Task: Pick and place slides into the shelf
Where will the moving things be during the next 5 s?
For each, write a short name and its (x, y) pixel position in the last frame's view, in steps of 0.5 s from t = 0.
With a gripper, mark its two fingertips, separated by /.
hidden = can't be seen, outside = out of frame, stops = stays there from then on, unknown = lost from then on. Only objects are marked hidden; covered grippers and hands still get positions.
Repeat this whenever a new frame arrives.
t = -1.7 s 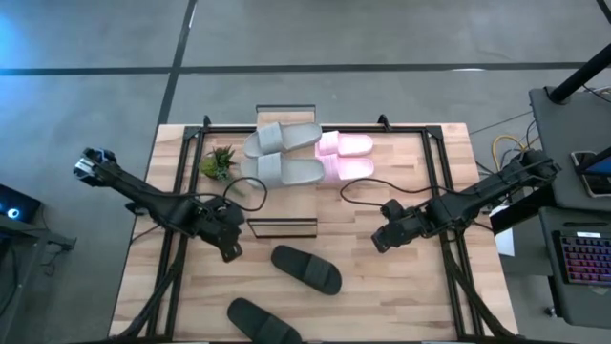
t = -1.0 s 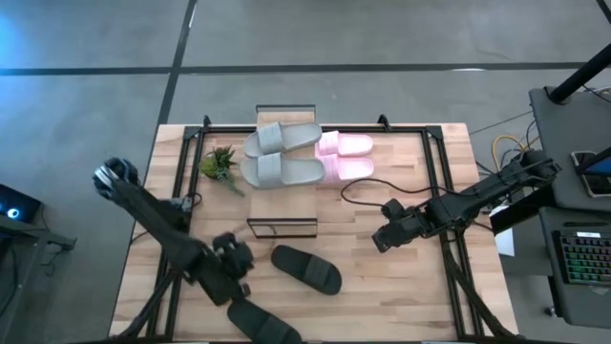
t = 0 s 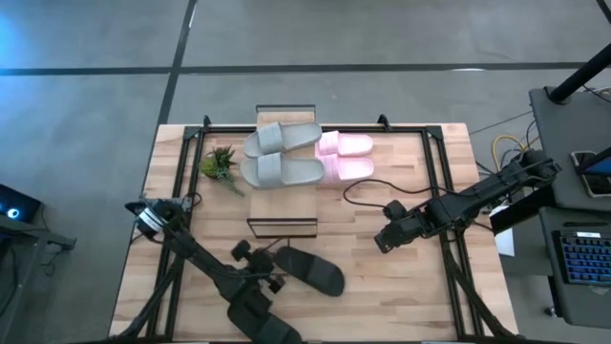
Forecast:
black slide sandal: (309, 271) (322, 277) (335, 282) (348, 288) (363, 279) (377, 271) (391, 262) (395, 260) (401, 255) (412, 246) (414, 244)
robot's left gripper: (274, 255)/(274, 255) (292, 261)/(292, 261) (275, 275)/(275, 275) (250, 283)/(250, 283) (226, 274)/(226, 274) (220, 280)/(220, 280) stops
robot's right gripper: (381, 238)/(389, 232) (384, 242)/(392, 236) (378, 261)/(384, 255) (363, 270)/(367, 264) (344, 282)/(345, 282) (348, 288)/(348, 288) (382, 256)/(382, 256) (375, 276)/(375, 276) (368, 259)/(368, 259) (396, 229)/(396, 229) (435, 245)/(435, 245)

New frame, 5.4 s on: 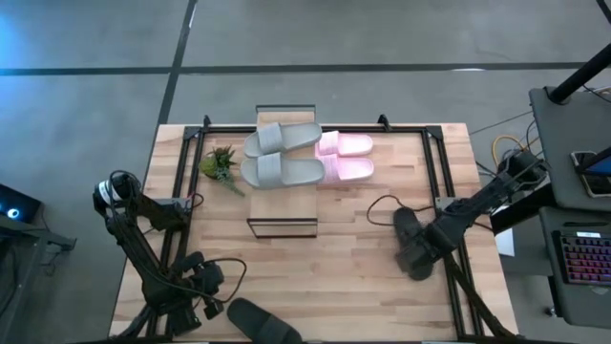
black slide sandal: (412, 244) (402, 240) (396, 238) (394, 239) (391, 242) stops
black slide sandal: (265, 325) (265, 325) (265, 325) (265, 325) (265, 325) (265, 325) (266, 325) (272, 320) (294, 297) (299, 291) (304, 290)
robot's left gripper: (223, 283)/(223, 283) (222, 283)/(222, 283) (222, 283)/(222, 283) (222, 284)/(222, 284) (221, 284)/(221, 284) (223, 289)/(223, 289) (221, 326)/(221, 326) (241, 327)/(241, 327) (266, 292)/(266, 292) (256, 306)/(256, 306) (265, 302)/(265, 302)
robot's right gripper: (423, 258)/(423, 258) (404, 251)/(404, 251) (419, 244)/(419, 244) (403, 245)/(403, 245) (399, 255)/(399, 255) (369, 257)/(374, 253) (362, 270)/(371, 264) (358, 277)/(366, 270) (358, 277)/(367, 271) (358, 277)/(366, 271) (351, 279)/(359, 273)

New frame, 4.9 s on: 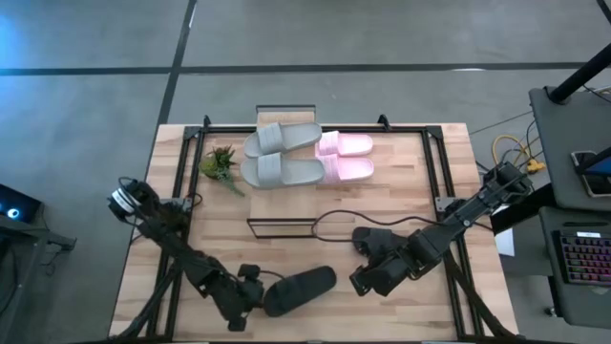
black slide sandal: (300, 291) (317, 286) (332, 282) (334, 282) (336, 283) (336, 283) (338, 277) (378, 247) (369, 220) (361, 199) (352, 193)
robot's left gripper: (262, 308)/(262, 308) (279, 290)/(279, 290) (294, 283)/(294, 283) (297, 284)/(297, 284) (287, 288)/(287, 288) (276, 280)/(276, 280) (273, 276)/(273, 276) (264, 272)/(264, 272) (253, 251)/(253, 251) (245, 218)/(245, 218) (242, 204)/(242, 204)
robot's right gripper: (355, 277)/(363, 271) (344, 278)/(352, 272) (346, 280)/(354, 276) (338, 293)/(347, 288) (330, 292)/(339, 288) (327, 288)/(334, 286) (326, 284)/(327, 284) (363, 257)/(363, 257) (364, 212)/(364, 212) (356, 205)/(356, 205) (346, 200)/(346, 200)

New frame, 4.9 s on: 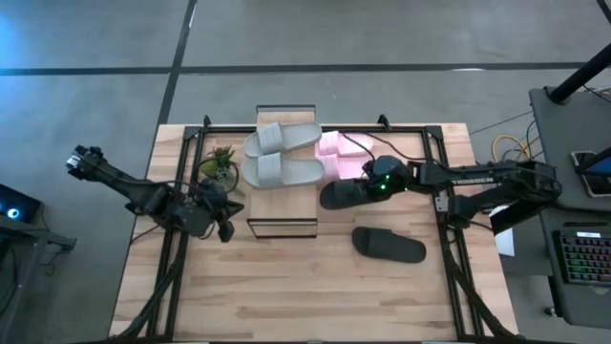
black slide sandal: (389, 245) (389, 245) (389, 245) (389, 245) (389, 245) (389, 245) (388, 244) (388, 244) (383, 240) (372, 233) (360, 227)
black slide sandal: (355, 192) (341, 194) stops
robot's left gripper: (242, 205)/(242, 205) (238, 202)/(238, 202) (227, 197)/(227, 197) (223, 196)/(223, 196) (220, 195)/(220, 195) stops
robot's right gripper: (348, 197)/(348, 197) (333, 197)/(333, 197) (331, 194)/(333, 194) (331, 194)/(335, 195) (356, 202)/(361, 203) (376, 230)/(381, 232) (387, 241)/(394, 243) (384, 243)/(389, 245) (381, 239)/(382, 239) (367, 230)/(367, 230) (353, 222)/(353, 222)

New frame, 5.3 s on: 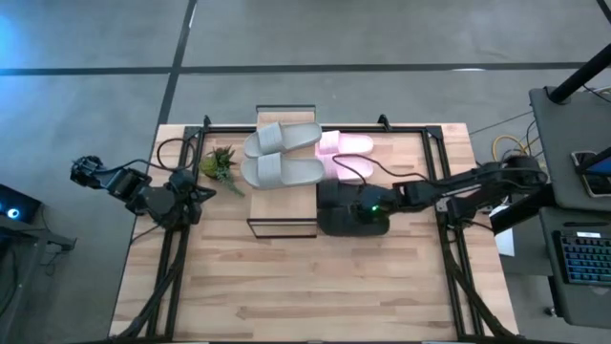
black slide sandal: (353, 222) (341, 223) stops
robot's left gripper: (216, 193)/(216, 193) (216, 193)/(216, 193) (216, 193)/(216, 193) (216, 193)/(216, 193) (216, 193)/(216, 193) (216, 193)/(216, 193) (219, 198)/(219, 198) (231, 210)/(231, 210) (240, 215)/(240, 215) (245, 219)/(245, 219) (248, 219)/(248, 219)
robot's right gripper: (345, 220)/(345, 220) (333, 223)/(333, 223) (333, 221)/(333, 221) (333, 223)/(333, 223) (330, 218)/(336, 218) (345, 218)/(350, 218) (373, 215)/(374, 215) stops

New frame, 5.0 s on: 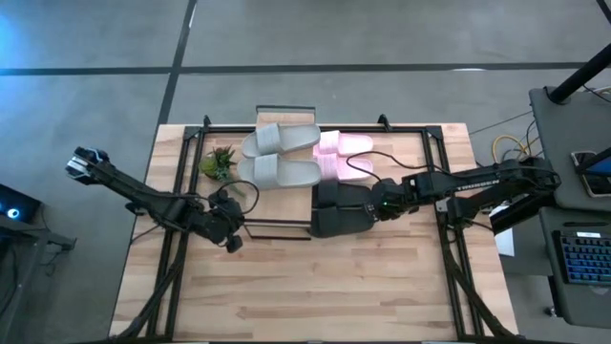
black slide sandal: (339, 222) (339, 222) (339, 222) (339, 222) (339, 222) (337, 222) (328, 222) stops
robot's right gripper: (376, 216)/(376, 216) (377, 216)/(377, 216) (383, 219)/(383, 219) (384, 220)/(384, 220) (379, 219)/(379, 219) (372, 219)/(372, 219) (360, 220)/(360, 220) (372, 211)/(372, 211) (371, 195)/(371, 195) (361, 197)/(361, 197) (379, 180)/(379, 180)

